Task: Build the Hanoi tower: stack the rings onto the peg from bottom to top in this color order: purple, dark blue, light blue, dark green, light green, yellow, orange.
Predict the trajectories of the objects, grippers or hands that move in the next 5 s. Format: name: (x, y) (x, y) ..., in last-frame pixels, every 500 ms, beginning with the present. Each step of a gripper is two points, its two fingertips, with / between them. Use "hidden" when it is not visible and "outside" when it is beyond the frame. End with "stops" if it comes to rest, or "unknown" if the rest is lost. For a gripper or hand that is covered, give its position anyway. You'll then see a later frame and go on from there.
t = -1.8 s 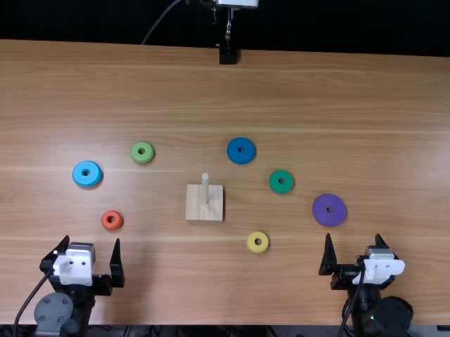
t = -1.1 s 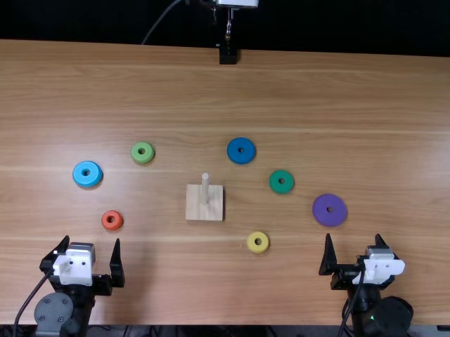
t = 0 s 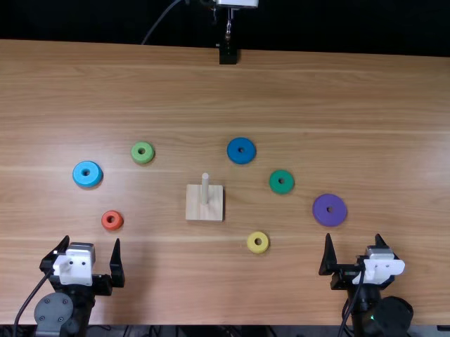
robot's right gripper: (328, 235)/(375, 234) (330, 234)/(377, 235) (355, 212)/(409, 216) (346, 207)/(394, 214) (316, 206)/(360, 211) (310, 206)/(352, 210) (306, 207)/(347, 211) (311, 197)/(351, 203) (309, 201)/(348, 207) (308, 204)/(347, 210) (311, 205)/(344, 210)

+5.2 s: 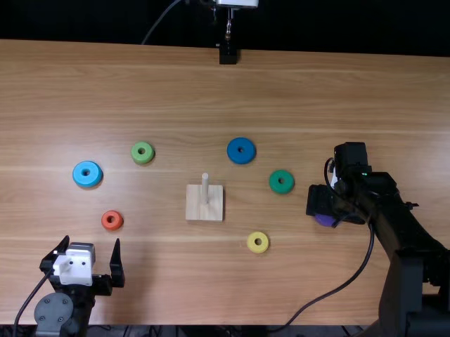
purple ring: (328, 211) (317, 204) (278, 196) hidden hidden hidden hidden hidden (209, 175) stops
robot's right gripper: (311, 204)/(344, 209) (301, 194)/(337, 195) (254, 194)/(291, 184) (215, 186)/(251, 170) (187, 189)/(223, 169) (183, 187)/(217, 168) (179, 183)/(214, 164) (179, 183)/(214, 164) (187, 178)/(222, 160) stops

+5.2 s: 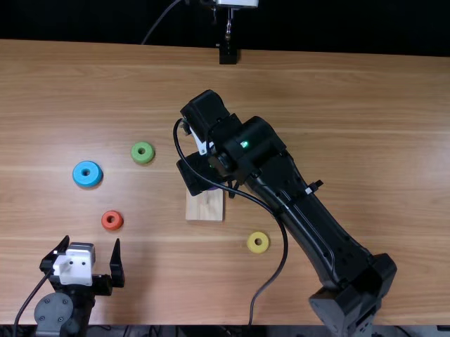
purple ring: (210, 174) (210, 175) (208, 176) (206, 177) (204, 178) (204, 191) (203, 201) stops
robot's right gripper: (187, 176)/(222, 158) (188, 178)/(223, 160) (184, 180)/(219, 162) (182, 180)/(217, 161) (181, 182)/(215, 163) (180, 184)/(216, 164) (175, 180)/(215, 158) (180, 159)/(223, 140) (206, 147)/(247, 135) (217, 143)/(257, 134) (210, 142)/(247, 133)

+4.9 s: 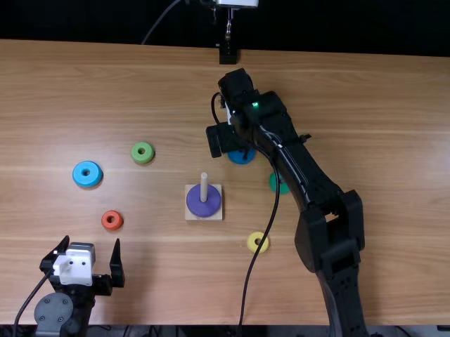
dark blue ring: (241, 150) (241, 150) (241, 150) (241, 150) (241, 150) (241, 150) (240, 150) (239, 151) (239, 152) (232, 151) (227, 152)
robot's right gripper: (212, 144)/(250, 136) (214, 141)/(251, 133) (224, 147)/(261, 139) (224, 147)/(261, 140) (225, 152)/(261, 144) (225, 152)/(259, 145) (222, 155)/(251, 148) (223, 155)/(250, 148) (223, 158)/(251, 149) (213, 151)/(244, 140) (210, 161)/(241, 149)

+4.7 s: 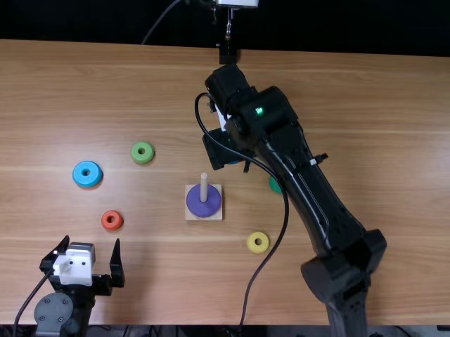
dark blue ring: (231, 150) (225, 153) (217, 158) (204, 171) (204, 171) hidden hidden hidden hidden (206, 200) (206, 200)
robot's right gripper: (212, 155)/(243, 143) (207, 164)/(238, 151) (205, 170)/(237, 155) (191, 183)/(222, 166) (190, 183)/(221, 165) (190, 183)/(221, 165) (188, 184)/(218, 167) (188, 185)/(218, 168) (190, 190)/(221, 172) (173, 170)/(212, 149) (246, 125)/(294, 113)

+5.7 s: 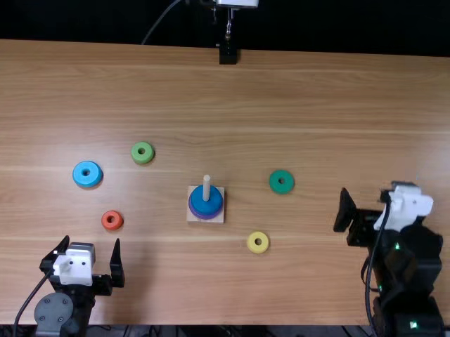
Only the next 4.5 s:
robot's left gripper: (72, 237)/(119, 240) (72, 237)/(119, 240) (72, 237)/(119, 240) (72, 237)/(119, 240) (72, 237)/(119, 240) (72, 237)/(119, 240) (72, 237)/(119, 240) (71, 237)/(118, 240) (49, 222)/(103, 222) (21, 230)/(73, 219)
robot's right gripper: (342, 190)/(393, 193) (341, 226)/(389, 231) (335, 231)/(382, 235) stops

